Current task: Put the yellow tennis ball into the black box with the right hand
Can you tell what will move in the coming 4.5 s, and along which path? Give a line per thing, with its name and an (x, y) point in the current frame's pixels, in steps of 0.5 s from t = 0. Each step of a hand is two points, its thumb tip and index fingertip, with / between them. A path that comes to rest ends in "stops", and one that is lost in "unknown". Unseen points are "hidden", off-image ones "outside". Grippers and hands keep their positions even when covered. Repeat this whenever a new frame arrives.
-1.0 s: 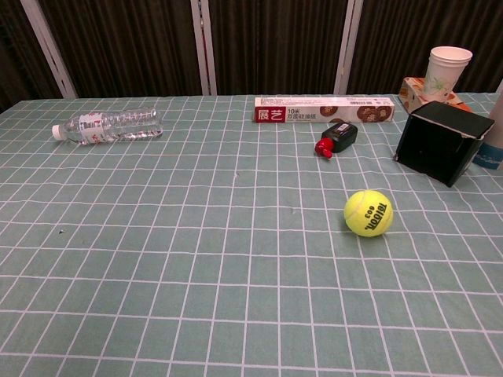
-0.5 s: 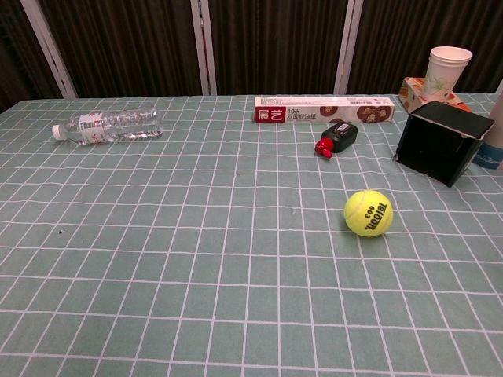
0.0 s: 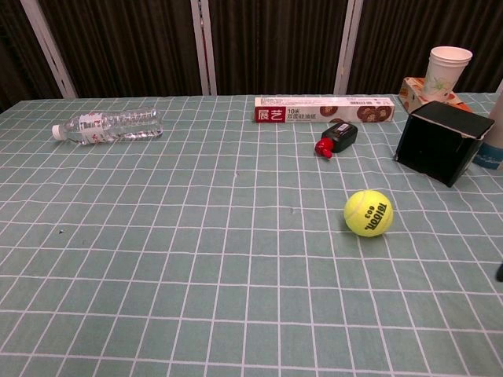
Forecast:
yellow tennis ball: (368, 213) (368, 213) (368, 213) (368, 212) (373, 204) (387, 187) (404, 172) (423, 158) (432, 150) (432, 150)
black five-fingered robot hand: outside (419, 249)/(376, 204) (402, 245)/(367, 202) (384, 234)/(353, 197) (383, 214)/(356, 182) (394, 190)/(369, 164) (402, 171)/(380, 149) (418, 155)/(398, 134) (426, 147)/(406, 125) (434, 150)/(403, 123)

